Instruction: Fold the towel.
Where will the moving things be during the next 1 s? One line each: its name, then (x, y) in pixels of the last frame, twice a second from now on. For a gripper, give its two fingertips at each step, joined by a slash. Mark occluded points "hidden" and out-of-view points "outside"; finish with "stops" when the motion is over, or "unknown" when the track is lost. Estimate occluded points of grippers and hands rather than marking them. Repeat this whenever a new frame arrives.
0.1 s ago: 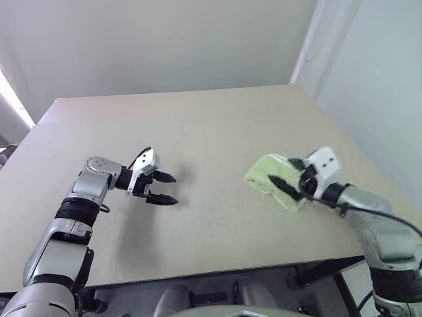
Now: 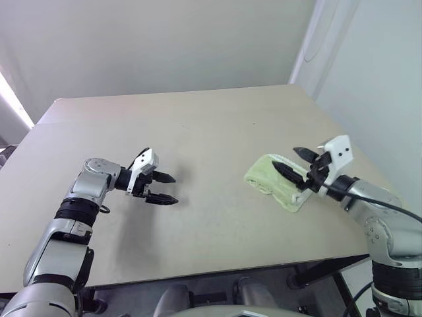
left gripper: (179, 202)/(176, 181) (181, 193)/(178, 174) (183, 188)/(179, 170)
right gripper: (272, 161)/(293, 149) (268, 170)/(279, 166) (268, 174)/(272, 176)

